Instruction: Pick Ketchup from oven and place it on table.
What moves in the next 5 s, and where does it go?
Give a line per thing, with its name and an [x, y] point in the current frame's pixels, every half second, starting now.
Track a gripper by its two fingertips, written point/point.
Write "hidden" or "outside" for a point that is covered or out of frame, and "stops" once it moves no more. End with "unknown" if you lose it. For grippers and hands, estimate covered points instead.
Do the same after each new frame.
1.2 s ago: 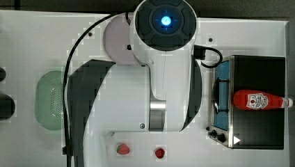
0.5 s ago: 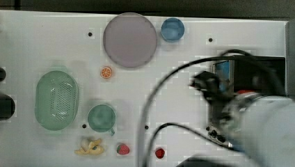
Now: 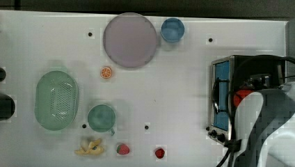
red ketchup bottle: [261, 100] [261, 100] [261, 100] [264, 98] [263, 89] hidden hidden hidden [160, 83] hidden hidden
gripper: [256, 116]/[250, 87] [279, 113]/[281, 86] [259, 113]/[260, 90] [259, 110]/[260, 93] [266, 106]/[264, 87] [223, 77]/[214, 55] [153, 73]/[141, 58] [161, 100]/[152, 88] [161, 103]/[152, 91] [162, 87]/[150, 70] [173, 56]/[156, 30]

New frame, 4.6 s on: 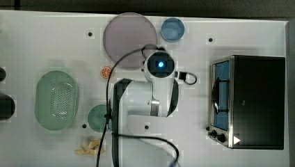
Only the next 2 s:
gripper: [163, 81]/[151, 63] [175, 57]/[157, 29] [172, 82]/[153, 57] [174, 79]/[156, 53] [172, 80]/[153, 54]

